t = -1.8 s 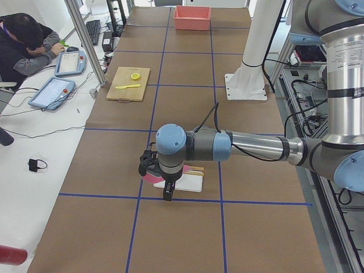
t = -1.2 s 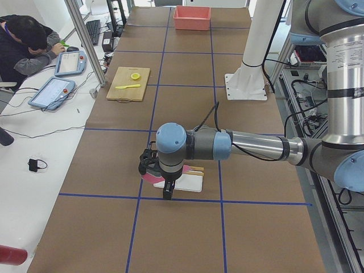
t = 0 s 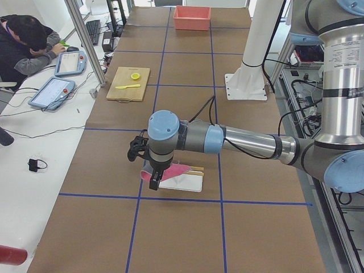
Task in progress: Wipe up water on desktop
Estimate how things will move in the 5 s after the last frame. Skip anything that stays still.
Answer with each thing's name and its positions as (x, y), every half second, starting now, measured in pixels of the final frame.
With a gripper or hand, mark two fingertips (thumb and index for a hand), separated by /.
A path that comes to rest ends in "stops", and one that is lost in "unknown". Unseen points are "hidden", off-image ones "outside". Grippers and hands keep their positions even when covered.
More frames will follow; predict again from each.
hand on the left: (32, 49)/(28, 48) (32, 49)/(29, 48) (32, 50)/(29, 49) outside outside outside outside outside (35, 51)/(31, 54) (35, 51)/(30, 55) (29, 41)/(27, 42)
robot's left gripper: (156, 186)/(163, 166) (145, 181)/(156, 162) (137, 175)/(149, 157) (140, 180)/(149, 160) (145, 190)/(150, 170) (155, 190)/(159, 171) (158, 183)/(162, 168) (155, 182)/(158, 168) (155, 179)/(158, 168) stops

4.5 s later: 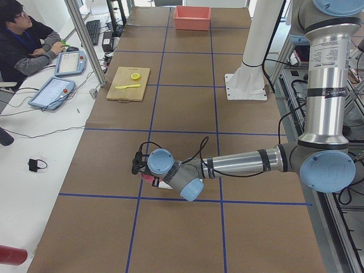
pink and grey cloth: (164, 172) (164, 172) (164, 172) (163, 171) (160, 167) (150, 148) (146, 129) (145, 111) (143, 93) (147, 81) (153, 71)
hand on the left: (35, 51)/(30, 55) (29, 40)/(27, 41) (22, 30)/(24, 27) (18, 22)/(21, 17) (17, 22)/(21, 18) (17, 23)/(20, 19) (17, 23)/(20, 19) (16, 23)/(20, 19) (15, 23)/(20, 19) (13, 24)/(19, 21) (10, 26)/(17, 23)
hand on the right: (61, 44)/(65, 47) (54, 47)/(58, 50) (48, 50)/(52, 52) (43, 52)/(47, 55) (43, 52)/(47, 55) (43, 52)/(47, 55) (43, 52)/(47, 55) (43, 52)/(47, 55) (43, 52)/(47, 55) (41, 52)/(45, 55) (39, 52)/(42, 56)
robot's left gripper: (157, 177)/(159, 168) (158, 178)/(160, 168) (158, 178)/(160, 168) (160, 168)/(160, 167) (160, 160)/(160, 159) (154, 138)/(154, 137) (144, 114)/(144, 113) (143, 94)/(143, 93) (145, 81)/(145, 81) (150, 67)/(150, 66) (155, 55)/(155, 54)
robot's right gripper: outside outside outside outside outside outside outside outside (172, 7)/(174, 5) (170, 25)/(171, 23) (174, 38)/(173, 34)

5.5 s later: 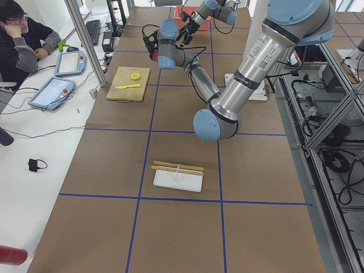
pink and grey cloth: (160, 60) (163, 57) (166, 55) (169, 54) (172, 52) (173, 52) (173, 52) (172, 53) (171, 54) (173, 56) (175, 59)
robot's left gripper: (160, 46)/(160, 46) (163, 41)/(163, 41) (165, 37)/(165, 37) (170, 34)/(170, 33) (173, 34)/(173, 33) (174, 33)/(174, 32) (174, 33)/(174, 32) (174, 34)/(174, 33) (172, 37)/(172, 37) (168, 41)/(168, 39) (163, 53)/(161, 42)
robot's right gripper: (179, 47)/(176, 40) (181, 51)/(177, 43) (182, 52)/(178, 44) (182, 52)/(178, 45) (181, 52)/(178, 46) stops

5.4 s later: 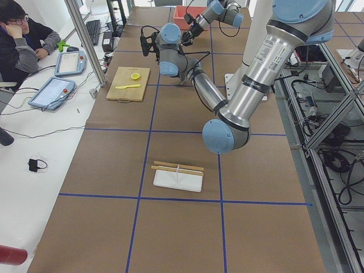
pink and grey cloth: (176, 61) (174, 59) (172, 56) (172, 55) (171, 55) (172, 57) (172, 59) (172, 61) (171, 59) (168, 56) (169, 63)
robot's left gripper: (157, 61)/(154, 44) (144, 77)/(144, 61) (133, 102)/(139, 88) (131, 140)/(141, 127) (146, 179)/(155, 162) (168, 204)/(172, 183) stops
robot's right gripper: (177, 47)/(177, 47) (173, 44)/(173, 44) (170, 41)/(170, 41) (169, 40)/(169, 40) (169, 40)/(169, 40) (170, 36)/(170, 36) (173, 39)/(173, 38) (170, 45)/(170, 45) (168, 46)/(168, 46) (169, 41)/(169, 41) (164, 53)/(164, 53)

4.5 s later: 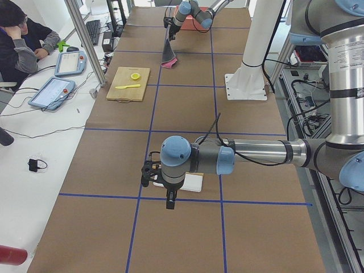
pink and grey cloth: (168, 56) (169, 63) (169, 70) (170, 77) (169, 76) (169, 74) (168, 64) (168, 55) (167, 62) (167, 68) (166, 72)
robot's right gripper: (168, 41)/(168, 41) (164, 54)/(164, 54) (166, 67)/(166, 66) (168, 76)/(168, 75) (168, 77)/(168, 77) (166, 61)/(166, 61) (168, 46)/(168, 46) (168, 39)/(168, 39) (164, 57)/(164, 57) (168, 69)/(168, 69) (166, 72)/(166, 72)

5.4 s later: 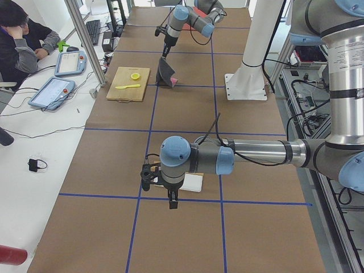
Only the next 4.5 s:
pink and grey cloth: (165, 74) (169, 49) (173, 25) (181, 17) (188, 9) (188, 10) (187, 10) (187, 11) (184, 15) (184, 16)
robot's right gripper: (162, 59)/(162, 59) (162, 29)/(162, 29) (172, 9)/(172, 9) outside outside outside outside outside outside outside

